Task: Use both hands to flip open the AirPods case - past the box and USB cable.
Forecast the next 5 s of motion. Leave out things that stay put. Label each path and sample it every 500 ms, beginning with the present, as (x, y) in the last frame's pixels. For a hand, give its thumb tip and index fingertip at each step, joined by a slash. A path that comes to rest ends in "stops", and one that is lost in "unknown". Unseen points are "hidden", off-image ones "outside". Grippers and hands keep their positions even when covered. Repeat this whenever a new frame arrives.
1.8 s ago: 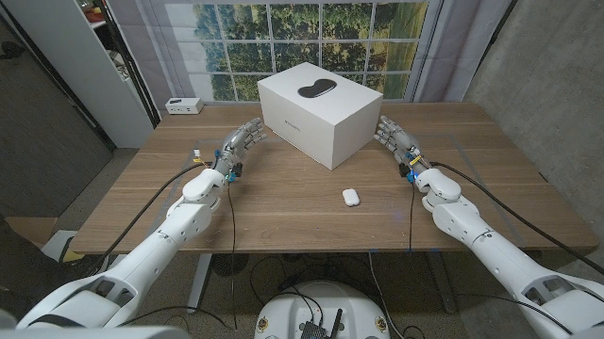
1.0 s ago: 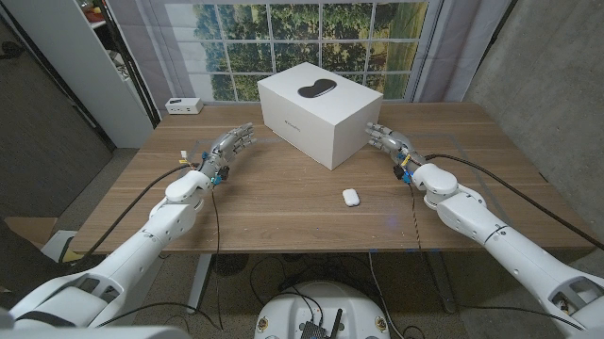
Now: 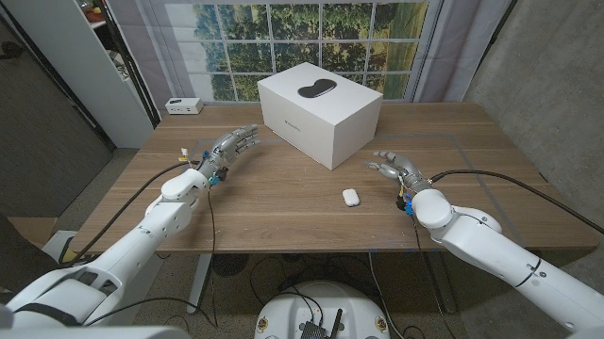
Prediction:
white AirPods case: (351, 197) (351, 197) (351, 197) (351, 197) (351, 197) (351, 197) (350, 197) (349, 198) (346, 194) (336, 175) (327, 159)
left robot hand: (250, 133)/(257, 126) (254, 131)/(261, 123) (256, 131)/(263, 123) (256, 132)/(263, 125) (254, 133)/(262, 127) (253, 135)/(260, 129) (252, 137)/(260, 131) (253, 137)/(260, 131) (258, 134)/(265, 128) (268, 136)/(277, 135) (279, 139)/(289, 142)
right robot hand: (366, 164)/(374, 153) (365, 181)/(375, 167) (362, 196)/(374, 170) (366, 202)/(364, 176) (362, 204)/(355, 181) (359, 205)/(348, 186) (357, 205)/(348, 187) (355, 205)/(347, 187) (353, 201)/(343, 184) (343, 182)/(334, 164) (334, 166)/(326, 148)

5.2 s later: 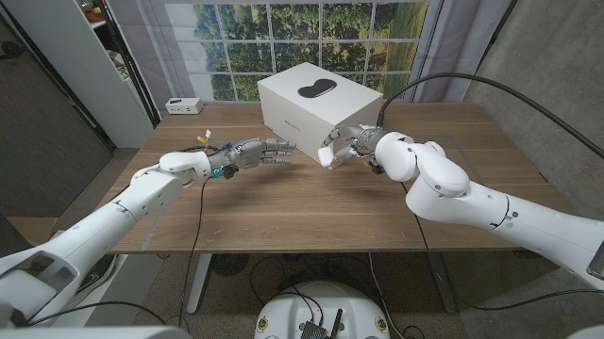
white AirPods case: (326, 156) (327, 152) (325, 146) (320, 144) (317, 142) (318, 141) (318, 139) (319, 137) (320, 134) (319, 130) (321, 129)
left robot hand: (285, 141)/(295, 144) (282, 139)/(306, 145) (286, 135)/(315, 144) (292, 134)/(314, 142) (298, 134)/(314, 142) (304, 135)/(315, 143) (307, 134)/(315, 141) (309, 131)/(315, 140) (310, 128)/(315, 137) (309, 125)/(315, 133) (312, 124)/(318, 132)
right robot hand: (331, 166)/(324, 145) (333, 160)/(325, 141) (331, 153)/(322, 135) (326, 151)/(318, 132) (323, 151)/(315, 130) (322, 149)/(315, 129) (319, 142)/(314, 125) (317, 131)/(317, 116) (319, 126)/(323, 117) (319, 128)/(325, 122) (320, 130)/(329, 122)

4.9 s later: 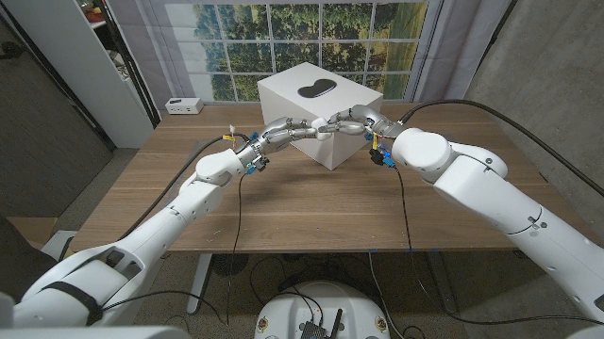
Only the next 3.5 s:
right robot hand: (319, 130)/(328, 122) (324, 130)/(330, 121) (326, 126)/(331, 119) (329, 122)/(332, 115) (332, 118)/(333, 111) (335, 115)/(333, 105) (337, 114)/(335, 102) (339, 116)/(340, 101)

